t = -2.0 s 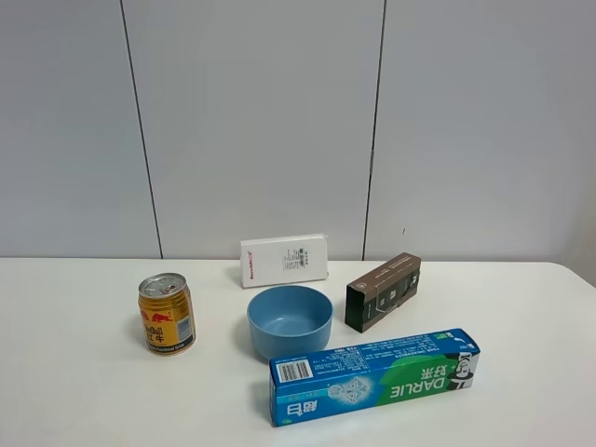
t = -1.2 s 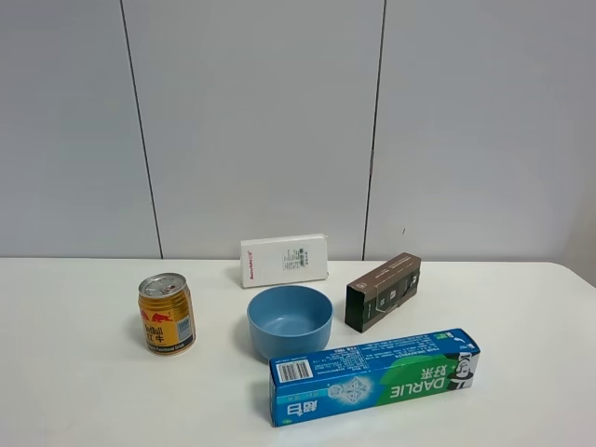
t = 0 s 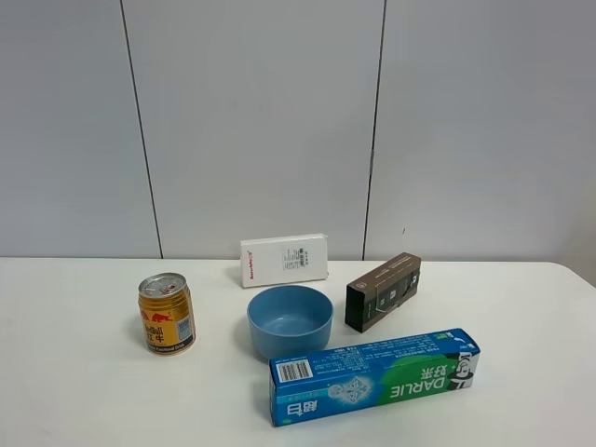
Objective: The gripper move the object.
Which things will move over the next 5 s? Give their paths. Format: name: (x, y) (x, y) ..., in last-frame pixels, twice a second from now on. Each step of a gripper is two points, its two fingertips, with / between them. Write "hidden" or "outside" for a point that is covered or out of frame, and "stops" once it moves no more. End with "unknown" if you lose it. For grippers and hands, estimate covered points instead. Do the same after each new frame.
gold Red Bull can: (167, 314) (167, 314) (167, 314) (167, 314) (167, 314) (166, 315) (166, 318) (165, 319) (166, 308) (192, 249) (240, 183)
black robot gripper: outside outside (151, 146)/(211, 141) (115, 193)/(178, 176) (97, 259)/(161, 231) (106, 299)/(172, 269) (118, 324)/(179, 294) (132, 327)/(178, 301) (139, 316)/(179, 291) (162, 256)/(209, 226) (206, 190)/(258, 155)

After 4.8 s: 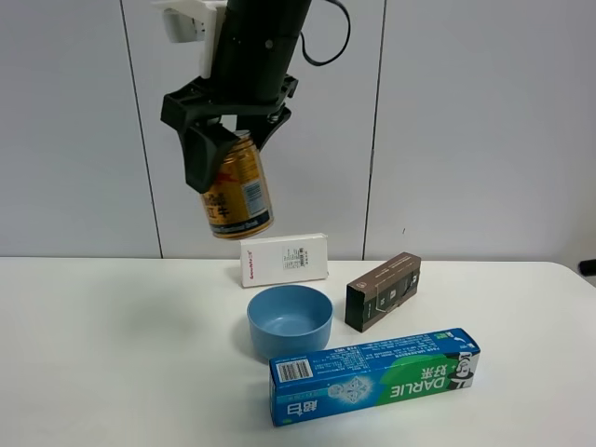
gold Red Bull can: (234, 185) (250, 179) (274, 132) (331, 6) (396, 23) (364, 104) (333, 186) (301, 267) (291, 290) (289, 304) (287, 308)
black robot gripper: (200, 192)/(251, 156) (216, 186)/(269, 150) (238, 136)/(296, 107) outside outside outside outside (277, 270)/(309, 254) (268, 293)/(301, 275) (266, 313)/(300, 293) (262, 306)/(301, 285)

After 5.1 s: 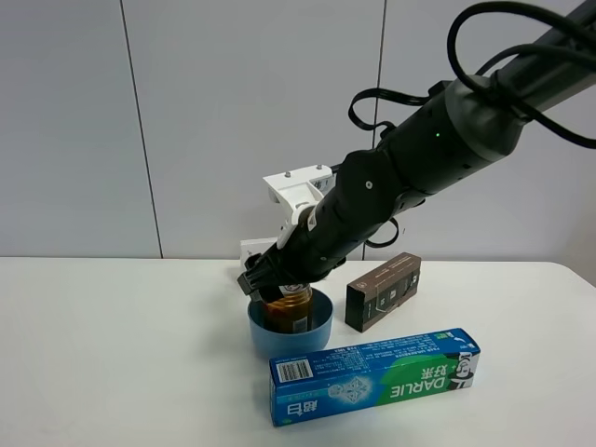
black robot gripper: (261, 303)/(302, 281) (277, 156)/(321, 141) (293, 9)/(340, 0) outside outside outside outside outside outside outside outside

